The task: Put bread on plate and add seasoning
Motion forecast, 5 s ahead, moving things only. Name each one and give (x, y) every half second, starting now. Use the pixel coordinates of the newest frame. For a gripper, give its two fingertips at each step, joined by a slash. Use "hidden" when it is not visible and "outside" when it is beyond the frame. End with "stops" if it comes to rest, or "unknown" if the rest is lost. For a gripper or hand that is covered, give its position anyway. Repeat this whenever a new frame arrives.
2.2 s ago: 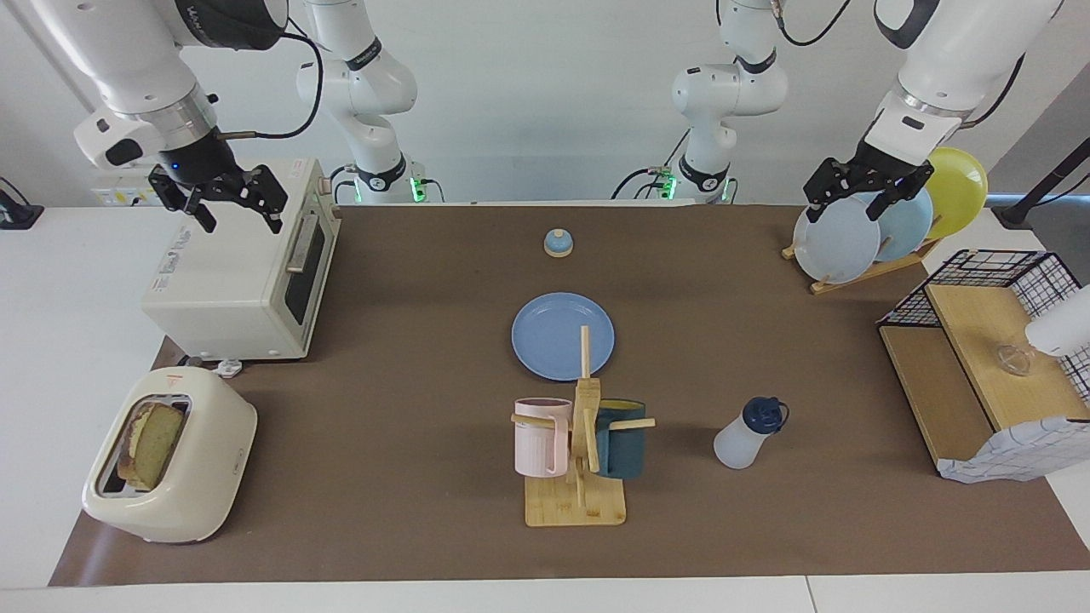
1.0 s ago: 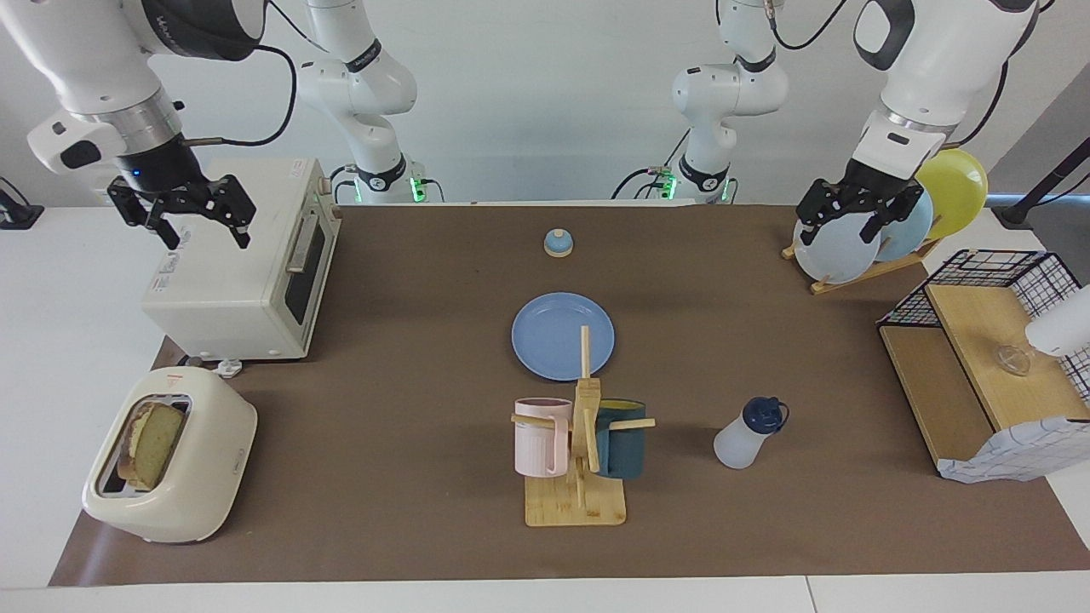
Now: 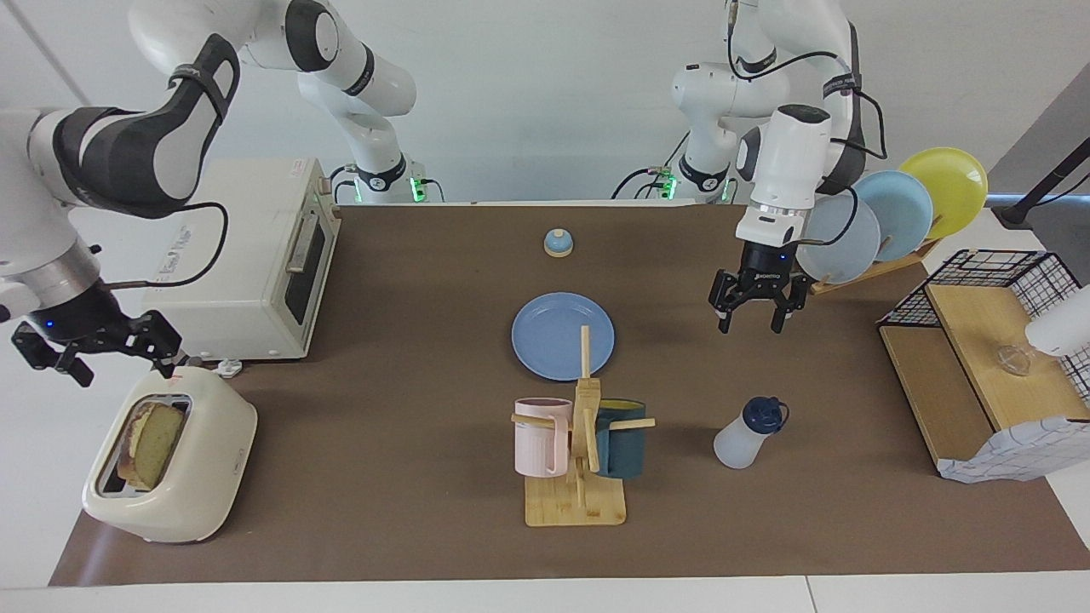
slice of bread: (152, 448) (152, 448) (152, 448) (152, 445) (159, 402) (186, 318) (274, 268) (392, 242) (466, 249) (537, 246) (576, 277)
robot's left gripper: (728, 331)/(776, 330) (713, 359)/(760, 360) (703, 370)/(749, 372) (706, 384)/(753, 386) (719, 403)/(766, 403) (722, 415)/(770, 415) (729, 428)/(778, 428) (729, 437)/(777, 437) (734, 443)/(777, 442) (745, 447)/(775, 446) (753, 450)/(775, 449)
robot's right gripper: (92, 382)/(167, 375) (99, 413)/(170, 405) (128, 428)/(168, 421) (143, 423)/(149, 422) (135, 382)/(141, 381) (159, 272)/(166, 271) (251, 230)/(257, 229) (383, 211)/(388, 210) (469, 218)/(473, 217) (531, 219)/(534, 217) (574, 259)/(578, 258)

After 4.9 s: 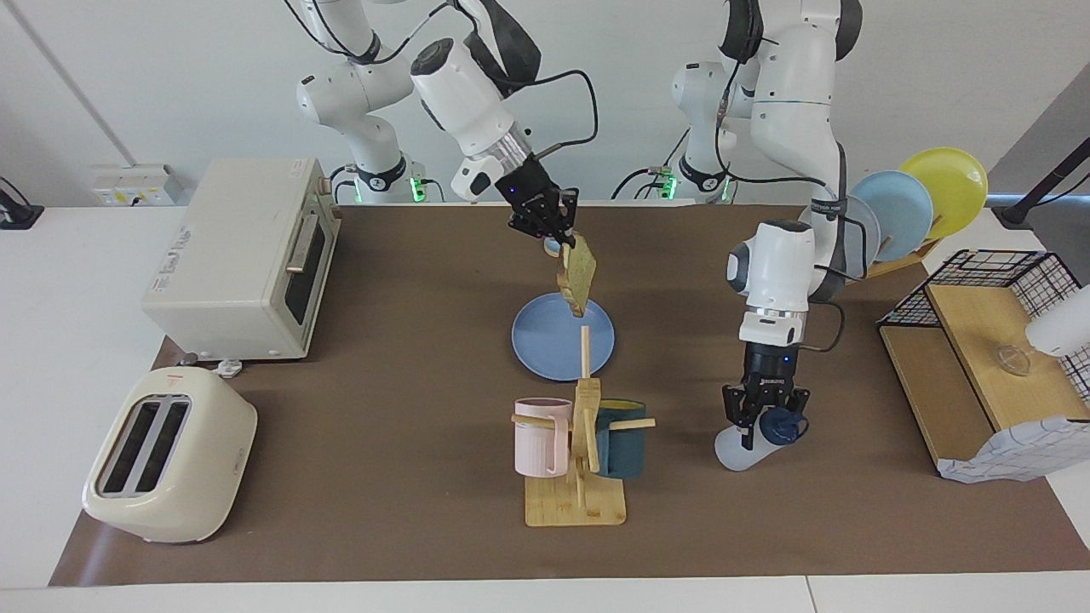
slice of bread: (576, 272) (578, 300) (586, 313) (585, 316) (581, 319) (575, 320) (564, 324) (552, 334) stops
seasoning bottle with blue cap: (756, 438) (773, 439) (784, 430) (788, 408) (781, 368) (777, 328) (782, 288) (778, 256) (762, 235) (739, 217) (730, 205)
robot's left gripper: (751, 449)/(774, 448) (767, 453)/(789, 451) (775, 441)/(799, 440) (779, 419)/(804, 419) (769, 378)/(796, 380) (764, 335)/(792, 338) (767, 294)/(794, 301) (758, 264)/(783, 275) (742, 240)/(764, 255) (722, 220)/(739, 236) (716, 206)/(731, 223)
robot's right gripper: (570, 249)/(573, 248) (573, 282)/(576, 281) (575, 290)/(578, 289) (575, 292)/(578, 291) (569, 295)/(572, 294) (558, 301)/(566, 297) (534, 312)/(560, 301) (519, 315)/(557, 299) (512, 321)/(551, 304) (519, 318)/(555, 301) (516, 276)/(554, 258)

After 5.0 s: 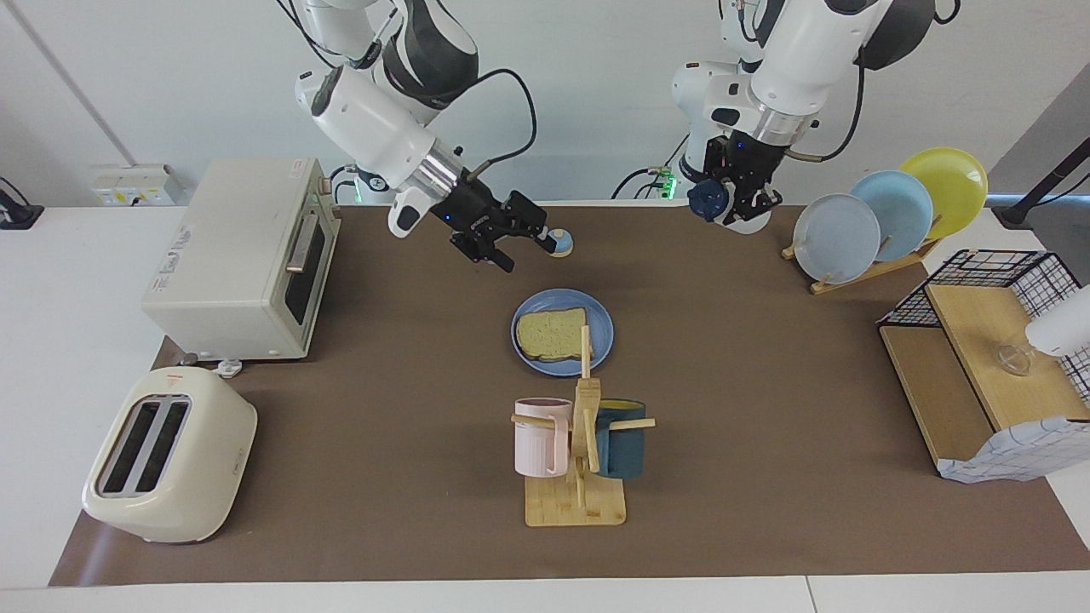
seasoning bottle with blue cap: (729, 204) (715, 189) (697, 181) (691, 178) stops
robot's left gripper: (715, 204)/(730, 221) (701, 187)/(714, 204) (684, 180)/(696, 197) (674, 176)/(685, 193) stops
robot's right gripper: (515, 269)/(554, 251) (547, 214)/(588, 193) (580, 188)/(621, 169) (571, 188)/(616, 169) (603, 160)/(642, 139) (610, 166)/(639, 151) (618, 180)/(645, 166) (627, 171)/(653, 159) (629, 171)/(652, 160) (632, 170)/(648, 162) (635, 170)/(641, 167)

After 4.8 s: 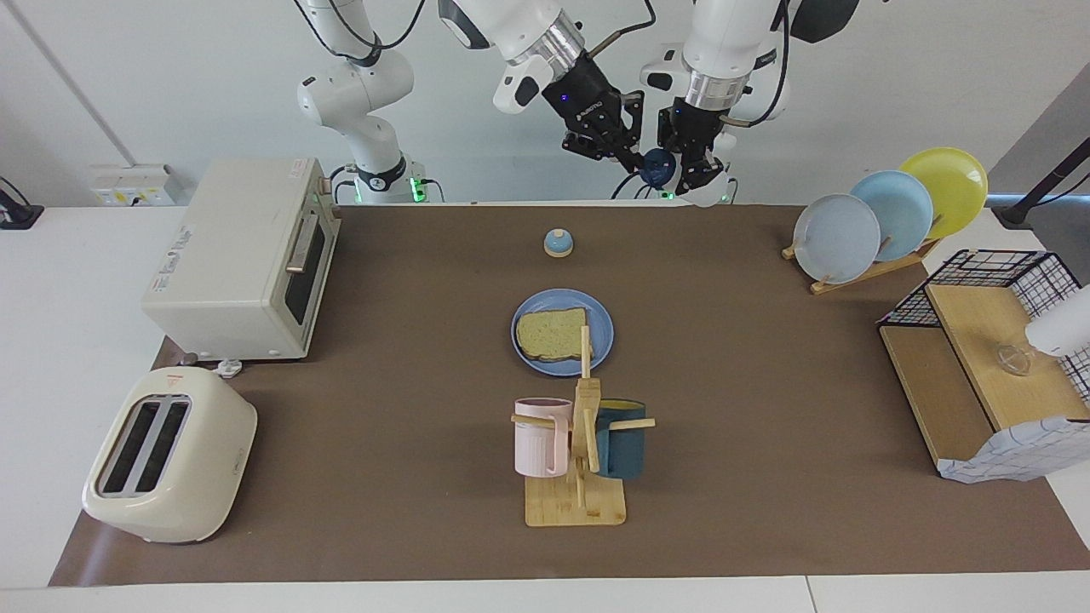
seasoning bottle with blue cap: (686, 175) (686, 175) (685, 177) (682, 177) (681, 177) (676, 176) (669, 175) (664, 179) (657, 191) (642, 213) (636, 231)
robot's left gripper: (670, 175)/(682, 192) (669, 175)/(681, 192) (666, 177)/(679, 193) (665, 177)/(677, 193) (664, 177)/(677, 193) (660, 175)/(673, 191) (651, 172)/(665, 187) (647, 176)/(660, 190) (643, 193)/(654, 207) (629, 215)/(638, 228) (627, 235)/(635, 248)
robot's right gripper: (635, 169)/(641, 167) (635, 170)/(639, 168) (632, 172)/(634, 171) (621, 180)/(623, 179) (611, 185)/(633, 175) (574, 195)/(628, 174) (450, 241)/(505, 228) (355, 252)/(413, 251) (253, 243)/(315, 247) (215, 246)/(276, 250) (197, 249)/(258, 254)

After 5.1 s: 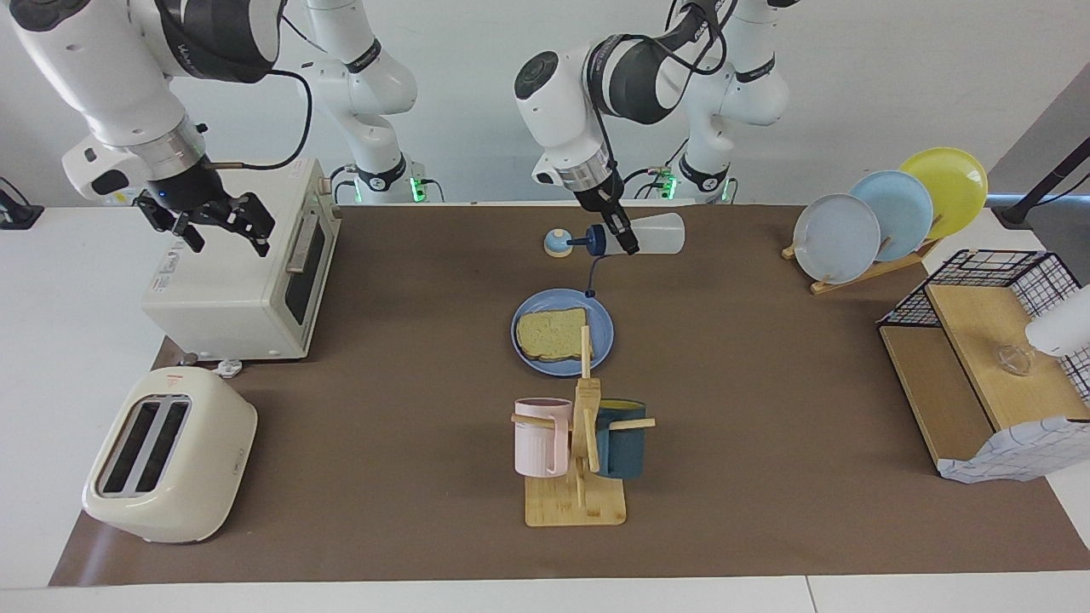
seasoning bottle with blue cap: (635, 235) (634, 252) (621, 269) (631, 274) (643, 284) (654, 286) (637, 266) (656, 279) (671, 292) (650, 284) (644, 278)
robot's left gripper: (627, 239)/(634, 252) (627, 254)/(634, 267) (616, 274)/(622, 286) (626, 280)/(631, 292) (634, 288)/(639, 299) (653, 297)/(658, 308) (632, 269)/(635, 279) (647, 280)/(651, 291) (675, 304)/(682, 314) (642, 289)/(647, 299) (641, 286)/(646, 296)

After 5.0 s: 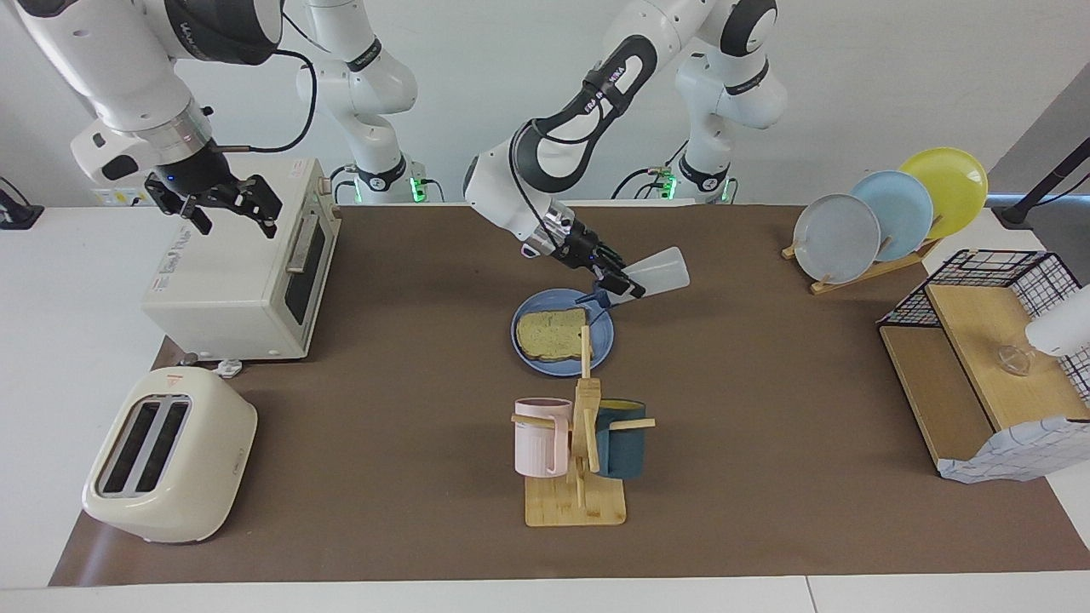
seasoning bottle with blue cap: (642, 278) (677, 294) (657, 283) (645, 265) (647, 238) (676, 212) (715, 205) (747, 216) (770, 236) (777, 261) (773, 278)
robot's left gripper: (640, 285)/(644, 295) (670, 302)/(677, 313) (634, 289)/(639, 299) (628, 278)/(637, 287) (631, 243)/(643, 252) (669, 216)/(687, 225) (699, 214)/(722, 223) (727, 227)/(752, 237) (760, 246)/(786, 255) (762, 274)/(789, 279) (762, 290)/(788, 294)

